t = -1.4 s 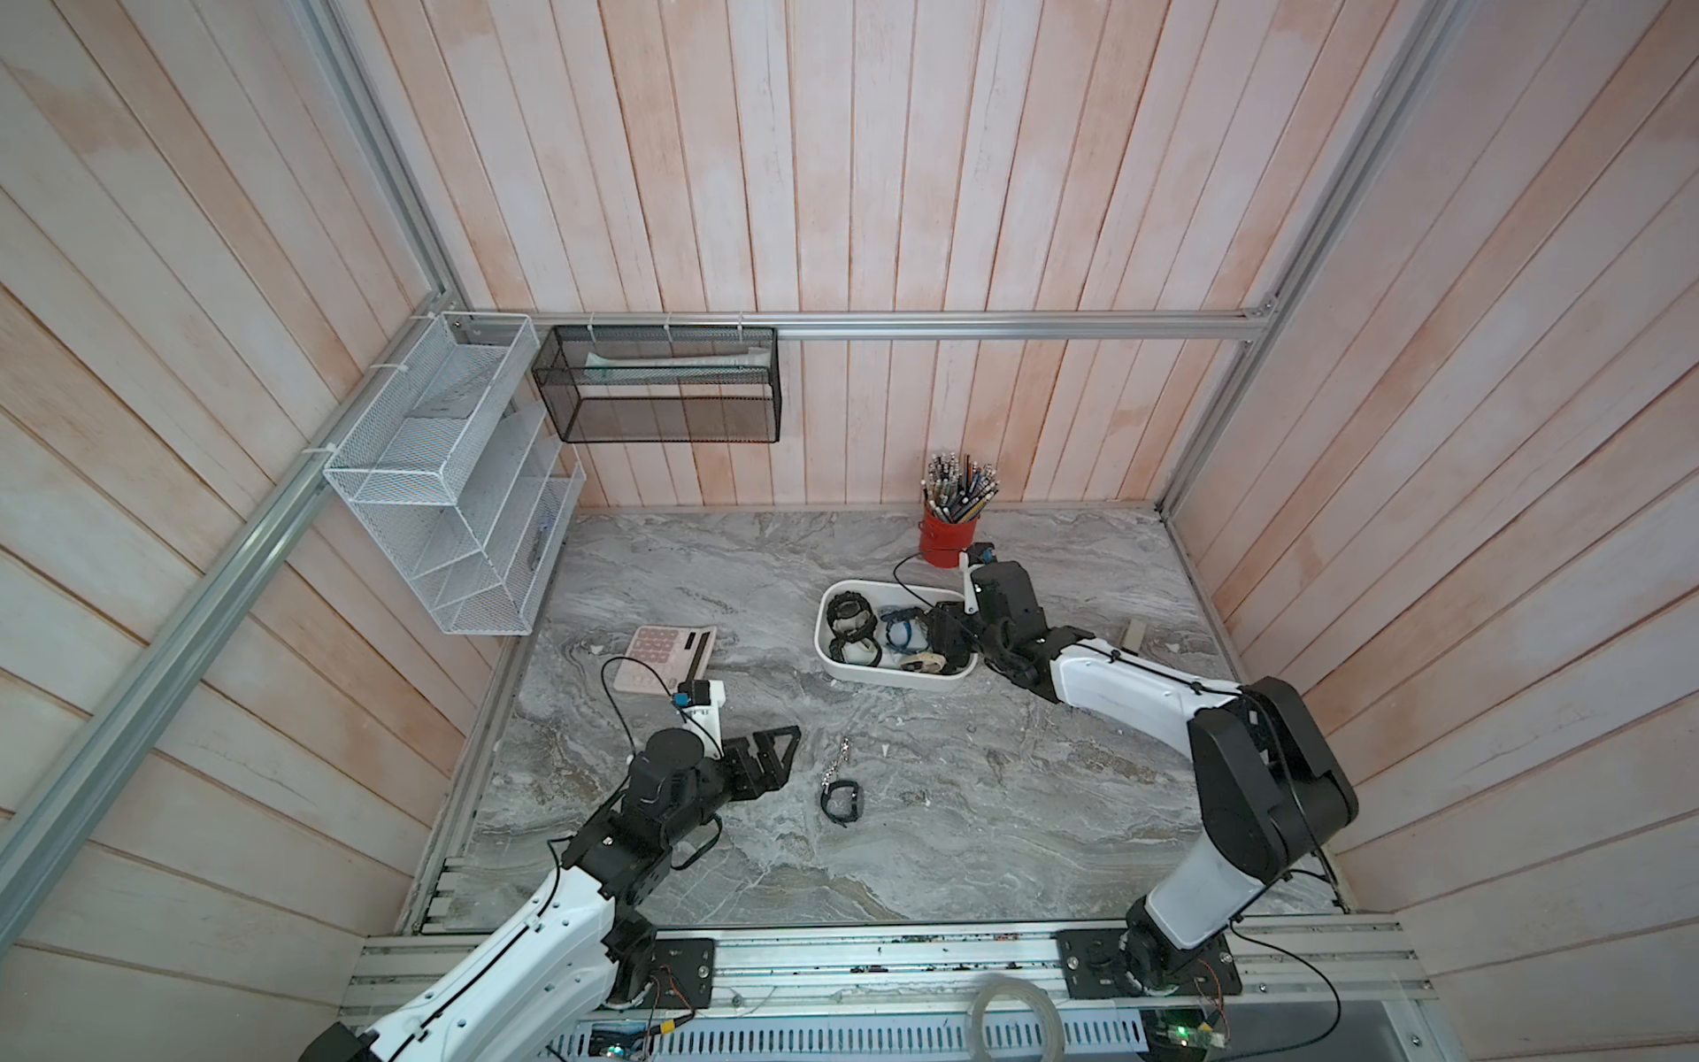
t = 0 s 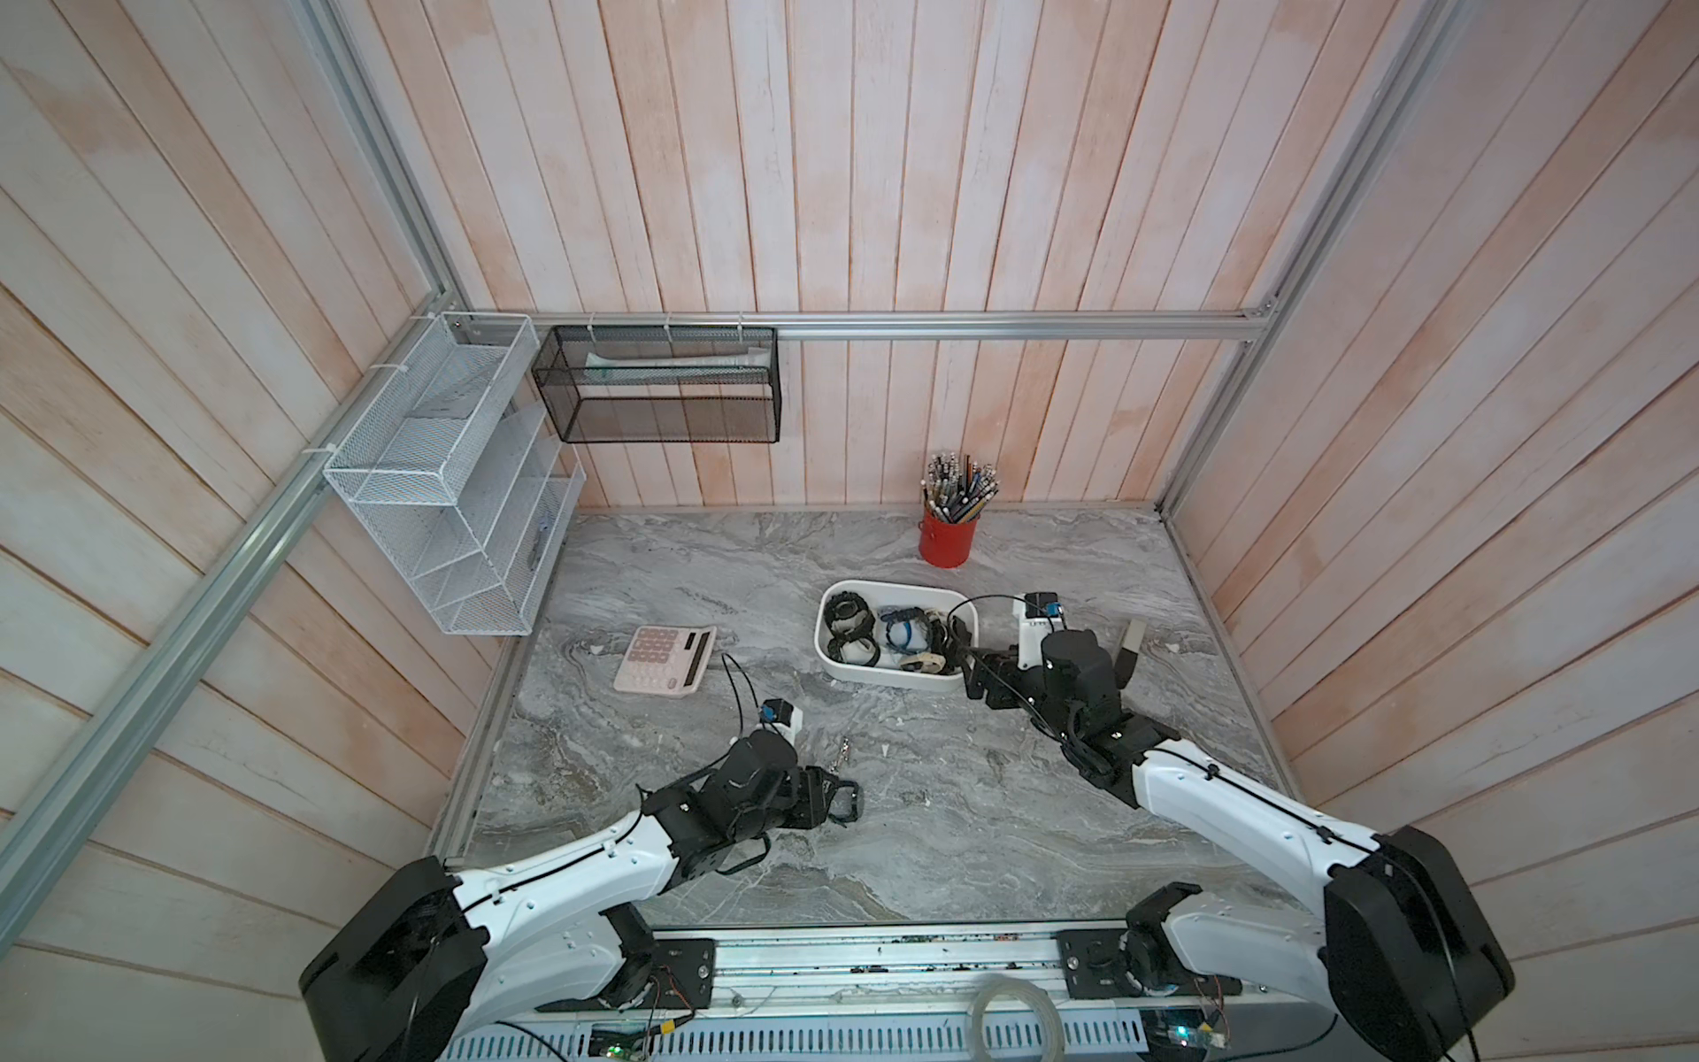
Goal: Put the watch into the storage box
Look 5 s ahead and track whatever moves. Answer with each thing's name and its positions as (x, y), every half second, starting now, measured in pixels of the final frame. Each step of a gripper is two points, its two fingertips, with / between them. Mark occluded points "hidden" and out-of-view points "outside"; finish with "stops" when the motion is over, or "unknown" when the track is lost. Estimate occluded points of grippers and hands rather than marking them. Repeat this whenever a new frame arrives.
black watch: (842, 799) (842, 799) (842, 801) (853, 762) (884, 682) hidden hidden (903, 637) stops
robot's left gripper: (808, 783)/(837, 784) (813, 800)/(834, 802) (829, 797)/(830, 797) (836, 764)/(837, 765) (870, 666)/(871, 667) (893, 624)/(894, 625) (887, 636)/(894, 638) (842, 613)/(904, 630) (786, 676)/(847, 686) (755, 723)/(811, 725) (738, 727)/(793, 725)
robot's right gripper: (960, 651)/(1009, 650) (961, 650)/(1011, 649) (962, 650)/(1012, 649) (961, 651)/(1011, 651) (971, 646)/(1022, 647) (983, 658)/(1036, 659) (984, 659)/(1037, 660) (983, 660)/(1035, 661) (969, 667)/(1019, 668) (908, 696)/(952, 692) (852, 720)/(888, 715)

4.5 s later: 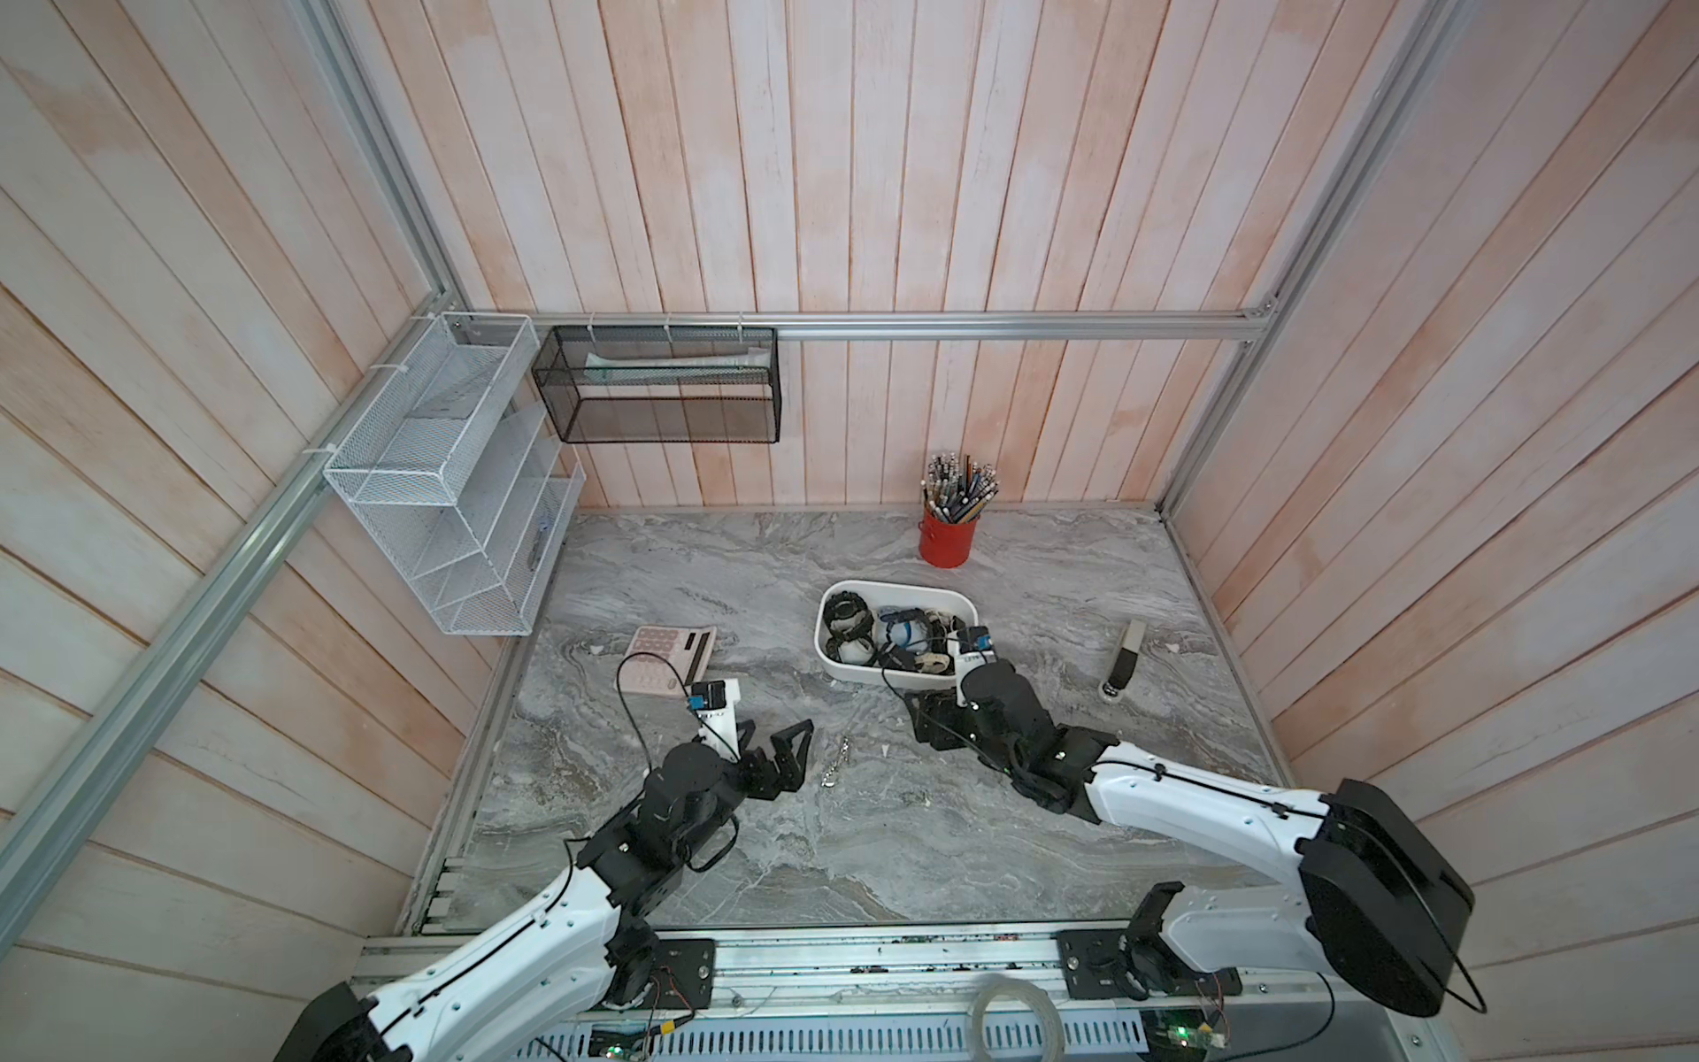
slim silver watch: (834, 762) (834, 762) (834, 762) (834, 761) (843, 743) (879, 690) hidden (924, 643) stops
robot's left gripper: (755, 723)/(811, 725) (738, 727)/(793, 725) (731, 730)/(787, 726) (726, 731)/(781, 727) (727, 734)/(783, 729) (730, 736)/(786, 731) (732, 738)/(789, 734) (735, 735)/(792, 731) (737, 734)/(794, 730) (732, 712)/(792, 712) (623, 686)/(698, 676)
robot's right gripper: (907, 696)/(952, 692) (852, 720)/(888, 715) (833, 740)/(859, 735) (834, 744)/(840, 743) (843, 718)/(845, 717) (898, 636)/(900, 635) (929, 616)/(931, 616) (936, 616)/(938, 616) (922, 592)/(968, 589) (957, 623)/(1017, 621) (1061, 656)/(1135, 663)

